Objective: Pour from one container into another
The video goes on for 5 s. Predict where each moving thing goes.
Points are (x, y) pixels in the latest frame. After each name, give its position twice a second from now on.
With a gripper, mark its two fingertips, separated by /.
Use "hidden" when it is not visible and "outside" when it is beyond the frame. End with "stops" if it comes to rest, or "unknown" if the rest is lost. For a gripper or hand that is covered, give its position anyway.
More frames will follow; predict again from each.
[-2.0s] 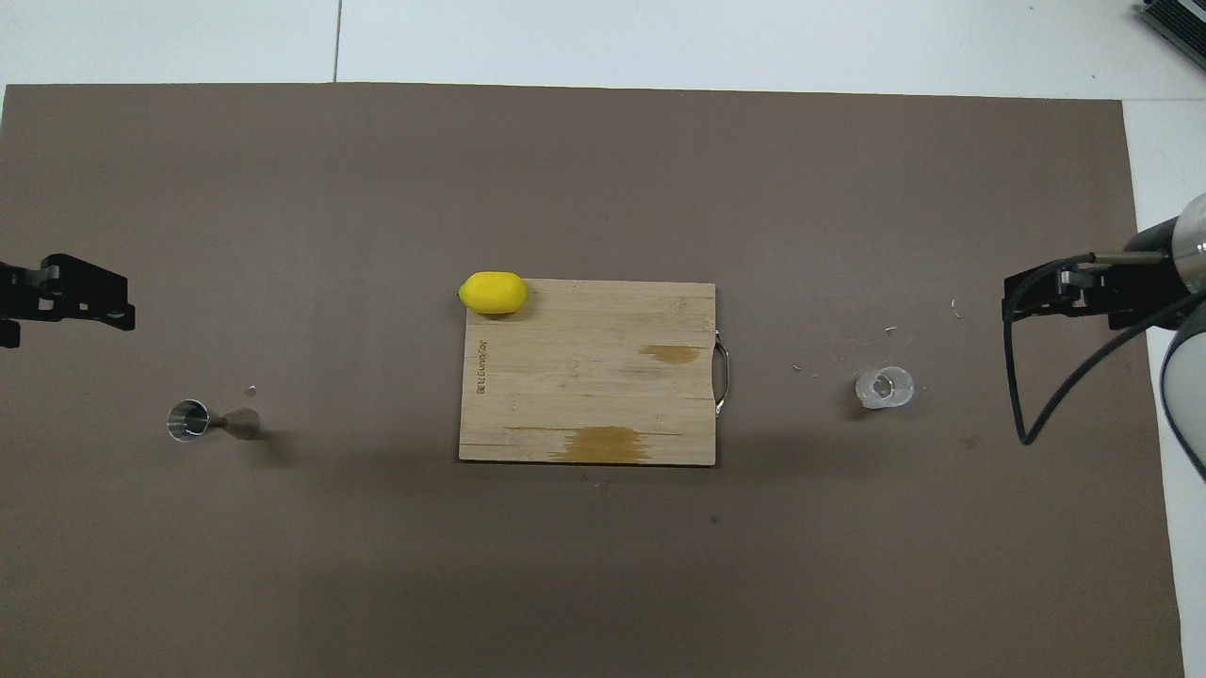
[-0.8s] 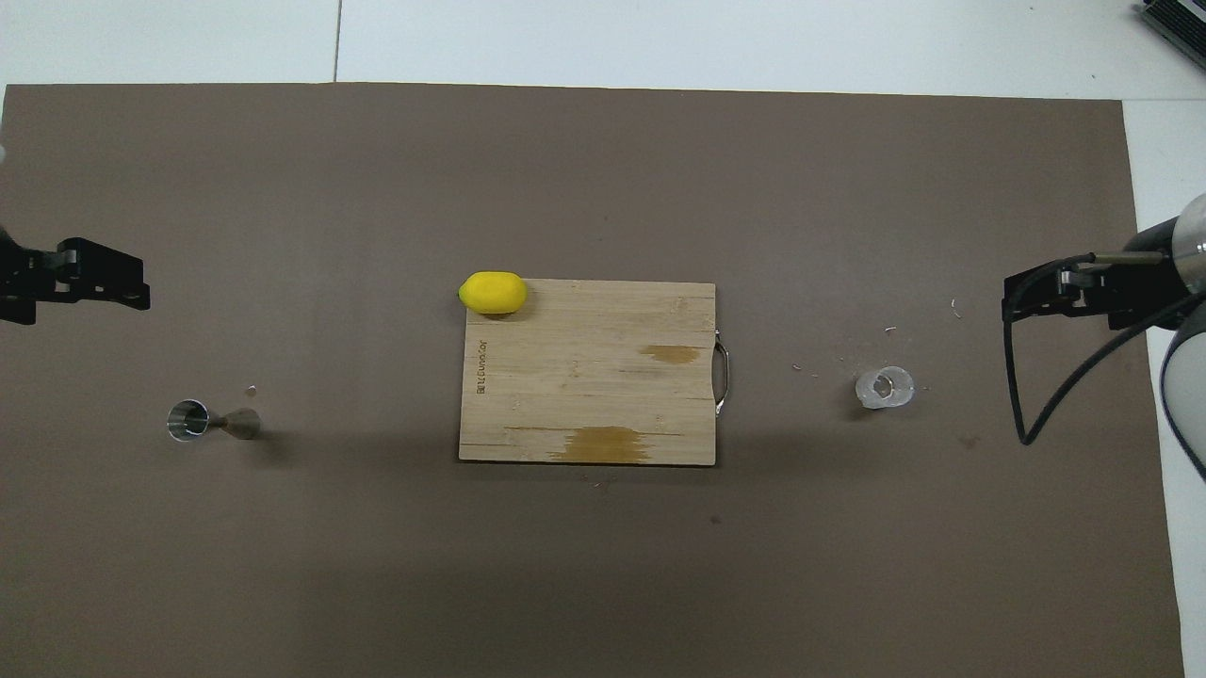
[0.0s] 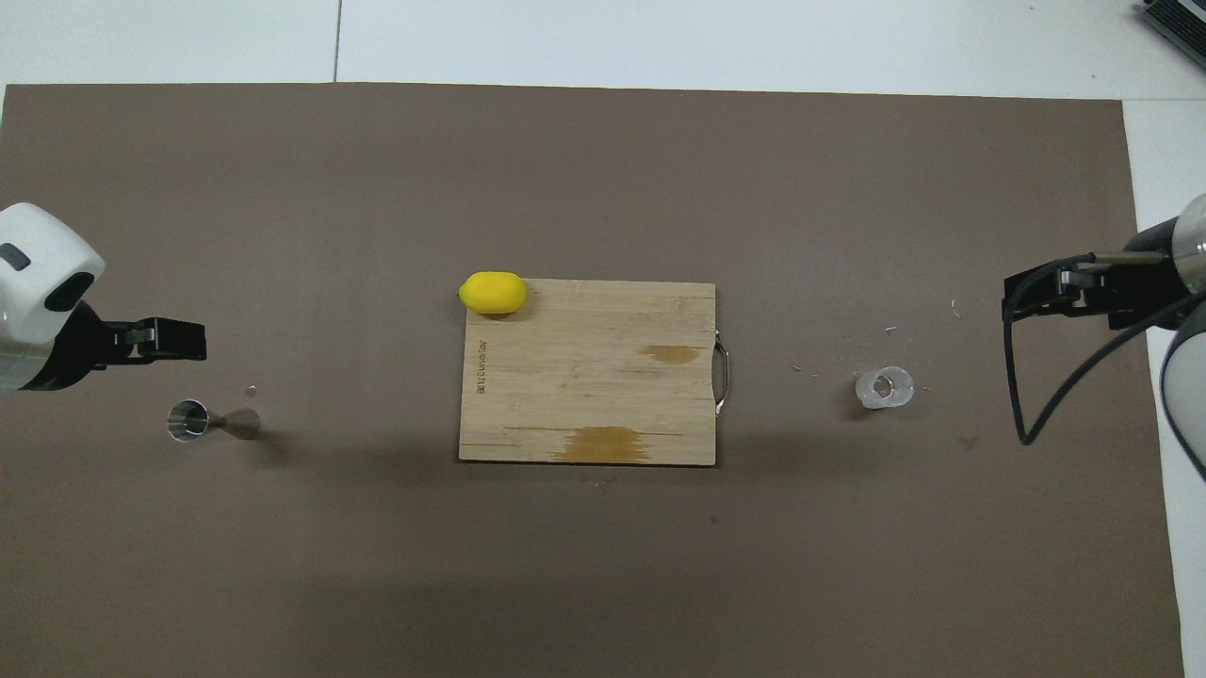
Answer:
robot's left gripper: (195, 347)/(101, 357) (209, 350)/(115, 353) (210, 361)/(139, 354) (105, 367)/(66, 342) (83, 398)/(83, 343) (138, 442)/(149, 372) (173, 461)/(185, 388) (191, 454)/(204, 381) (189, 452)/(200, 384) (197, 443)/(204, 394) (200, 439)/(206, 400)

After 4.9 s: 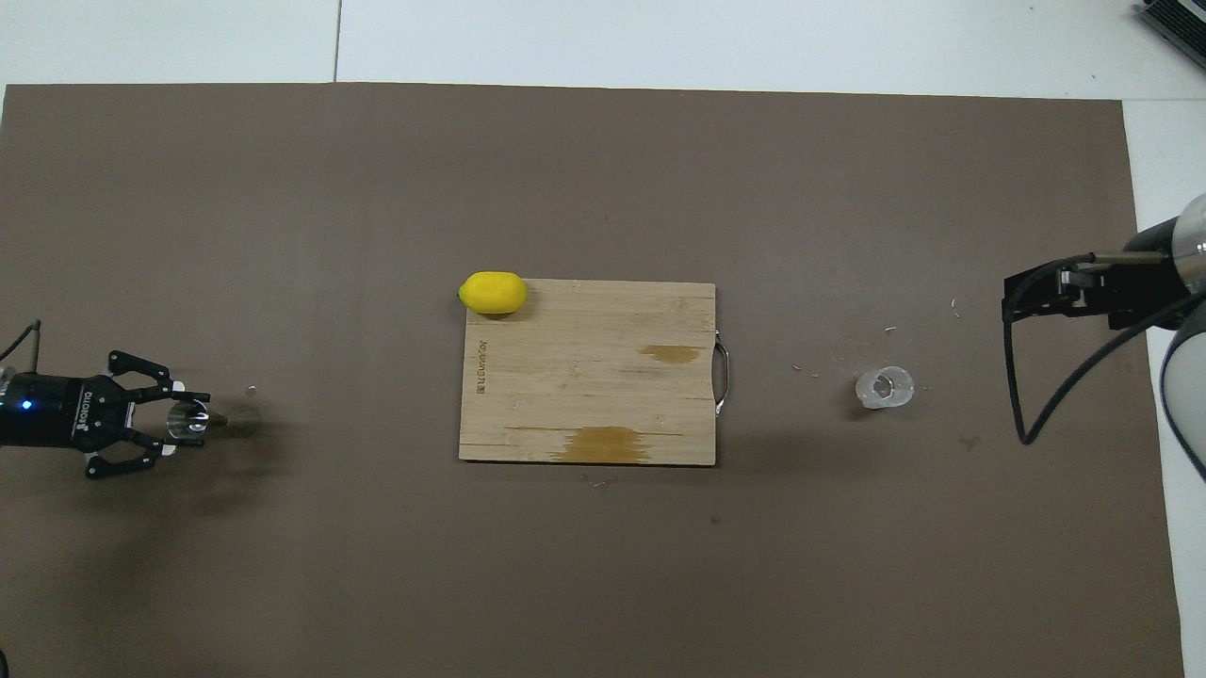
metal jigger: (211, 422) (238, 419) (294, 410) (403, 403) (569, 381) (618, 375) (629, 365) (641, 357) stops
robot's left gripper: (200, 439)/(206, 400) (225, 436)/(233, 396) (291, 421)/(300, 381) (470, 403)/(470, 365) (601, 383)/(588, 348) (643, 382)/(626, 346) (654, 368)/(636, 333) (658, 382)/(630, 327) (652, 391)/(618, 326) (569, 410)/(543, 339) (380, 436)/(378, 363)
robot's right gripper: (1110, 317)/(1009, 310) (1110, 317)/(1009, 310) (1110, 317)/(1009, 310) (1110, 317)/(1009, 310) (1110, 317)/(1009, 310) (1110, 317)/(1009, 310) (1111, 318)/(1011, 312) (1110, 325)/(1016, 302) (1106, 358)/(1033, 303) (1024, 392)/(987, 325) (958, 398)/(932, 337)

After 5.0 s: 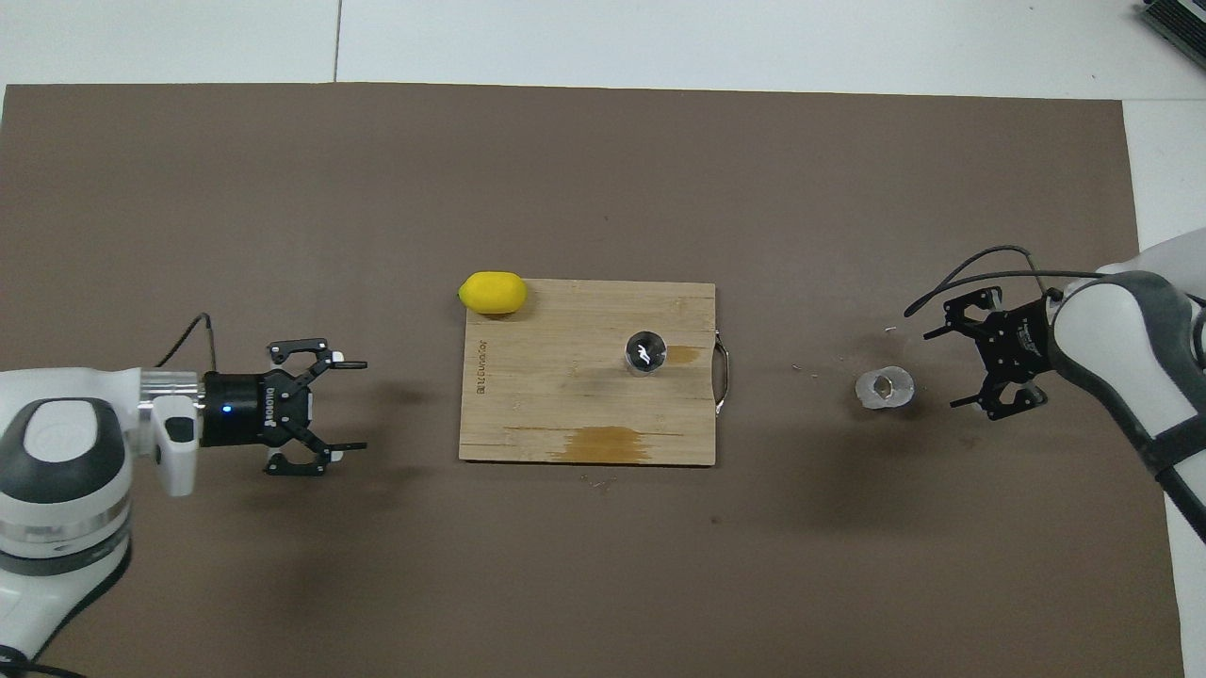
small clear plastic cup: (884, 388) (884, 388) (884, 388) (881, 390) (837, 373) (758, 355) (722, 345) hidden hidden (701, 294) (690, 296)
robot's left gripper: (372, 437)/(370, 364) (212, 442)/(222, 364) (100, 433)/(115, 349) (58, 429)/(33, 357) (37, 416)/outside (79, 370)/outside (75, 353)/outside (93, 360)/outside (102, 352)/(0, 352) (124, 307)/(25, 305) (152, 304)/(53, 305)
robot's right gripper: (957, 398)/(931, 337) (914, 416)/(891, 356) (895, 418)/(877, 362) (883, 407)/(873, 373) (830, 393)/(821, 357) (751, 374)/(746, 336) (710, 362)/(704, 323) (697, 365)/(683, 327) (709, 337)/(688, 301) (703, 316)/(678, 282) (698, 313)/(670, 283)

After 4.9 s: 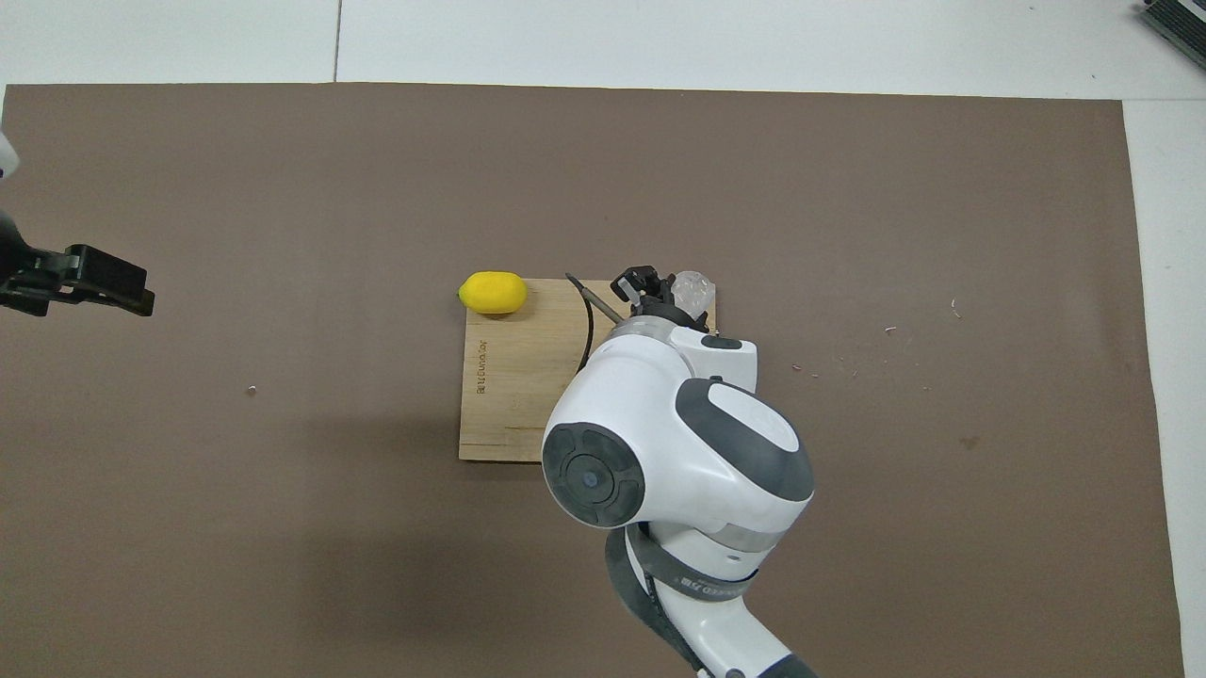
small clear plastic cup: (692, 294) (684, 302) (691, 316) (691, 316) (684, 319) (682, 315) hidden (747, 322) (804, 340) (860, 358) (871, 368)
robot's left gripper: (140, 302)/(40, 304) (187, 306)/(88, 308) (174, 306)/(74, 310) (158, 332)/(55, 335) (148, 310)/(43, 311) stops
robot's right gripper: (698, 313)/(671, 282) (696, 318)/(665, 291) (704, 326)/(672, 301) (704, 325)/(672, 300) (690, 337)/(661, 309) (693, 329)/(672, 294) (695, 335)/(687, 296) (747, 344)/(747, 307) (811, 364)/(808, 328) (859, 377)/(854, 342) (877, 393)/(870, 337)

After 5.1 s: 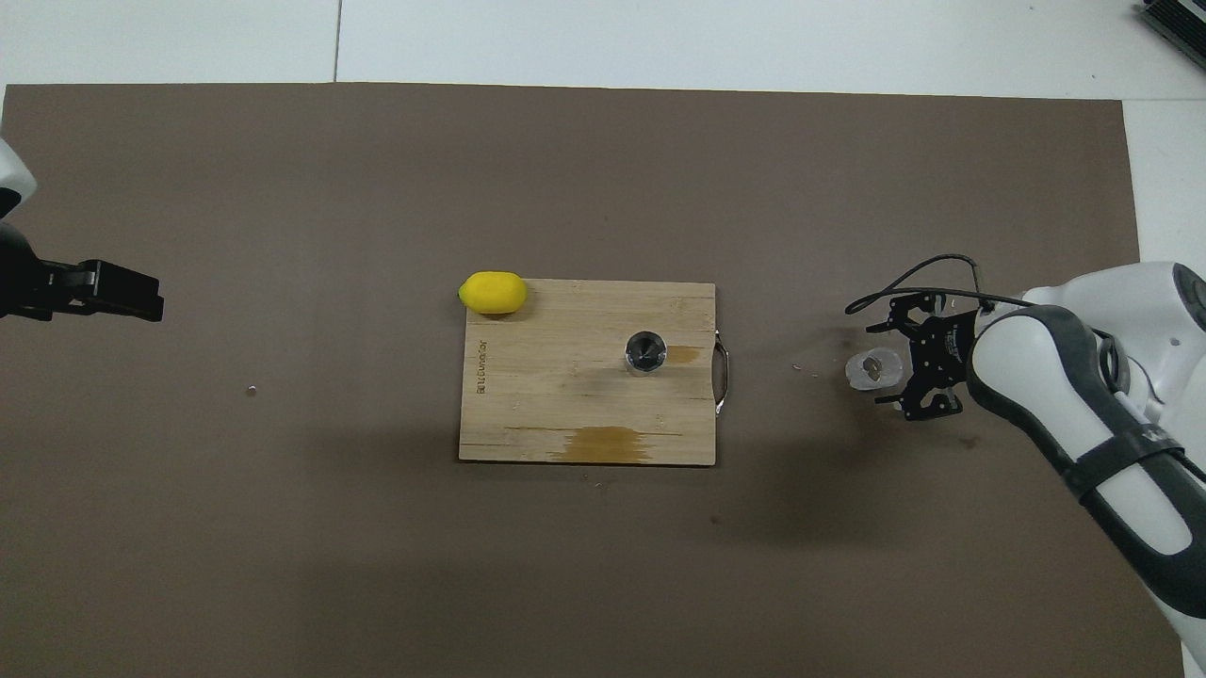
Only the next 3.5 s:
robot's right gripper: (880, 396)/(872, 333) (896, 393)/(877, 325) (964, 384)/(900, 345) (1073, 305)/(982, 286) (1119, 308)/(1015, 295) (1119, 338)/(1015, 328) (1123, 338)/(1019, 327) (1127, 324)/(1023, 313)

